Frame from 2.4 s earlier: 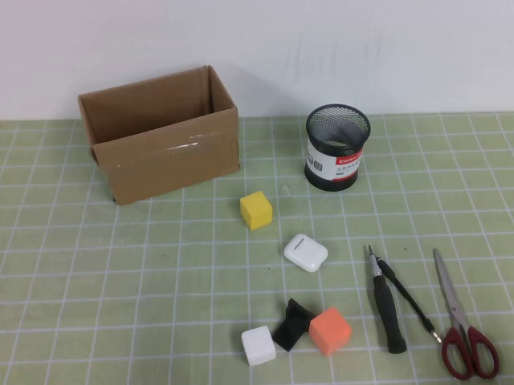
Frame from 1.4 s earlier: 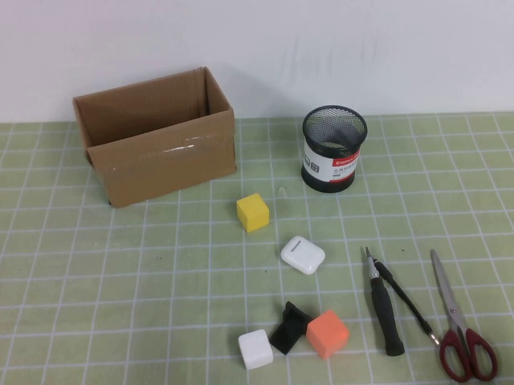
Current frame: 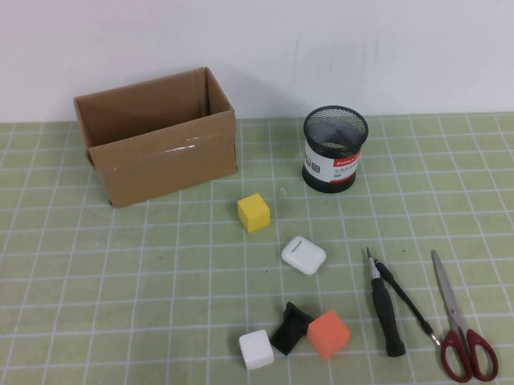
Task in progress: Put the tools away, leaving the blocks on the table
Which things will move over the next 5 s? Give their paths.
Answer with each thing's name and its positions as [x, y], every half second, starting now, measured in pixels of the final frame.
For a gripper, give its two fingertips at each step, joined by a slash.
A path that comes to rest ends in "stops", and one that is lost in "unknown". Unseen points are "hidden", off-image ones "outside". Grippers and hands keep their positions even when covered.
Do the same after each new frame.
red-handled scissors: [459, 324] [459, 324] [459, 324] [459, 324] [454, 325] [440, 276] [384, 187] [277, 153] [190, 125] stops
robot's right gripper: outside outside outside [477, 258]/[481, 257] [455, 293]/[493, 290] [468, 279]/[468, 278] [342, 4]/[342, 4] outside outside outside [431, 171]/[433, 171]

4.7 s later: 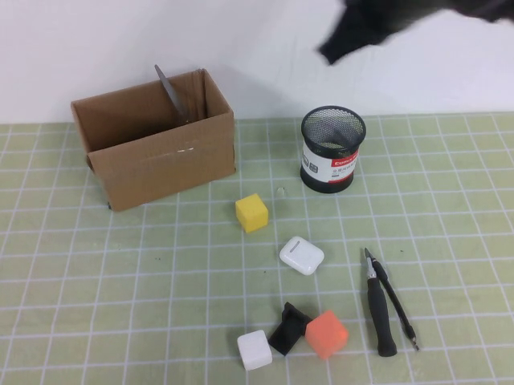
thick black-handled screwdriver: [378, 307] [378, 307] [377, 303] [375, 298] [364, 167] [346, 83] [329, 121] [324, 143] [325, 139] stops
thin black screwdriver shaft: [395, 301] [395, 301] [393, 300] [392, 300] [388, 299] [385, 298] [385, 298] [385, 298] [385, 298] [382, 279] [370, 174]
robot's right gripper: outside [416, 257]/[426, 255] [376, 280]/[399, 276] [383, 296]/[383, 296] [382, 72]/[382, 72] [362, 6]/[365, 5] [374, 7]/outside [453, 152]/[478, 145] [376, 236]/[392, 223] [373, 257]/[373, 257] [386, 13]/[386, 13]

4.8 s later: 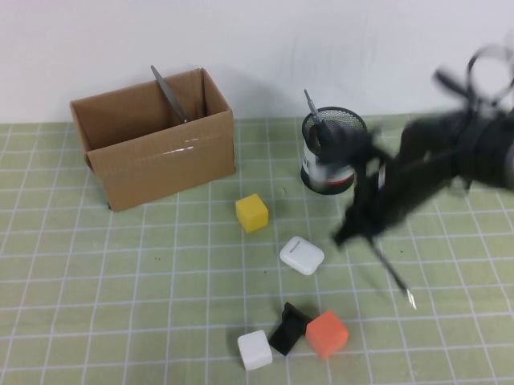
thin black screwdriver shaft: [377, 252] [360, 56] [331, 118] [324, 133] stops
robot's right gripper: [373, 147]/[373, 147] outside outside outside outside outside outside outside stops

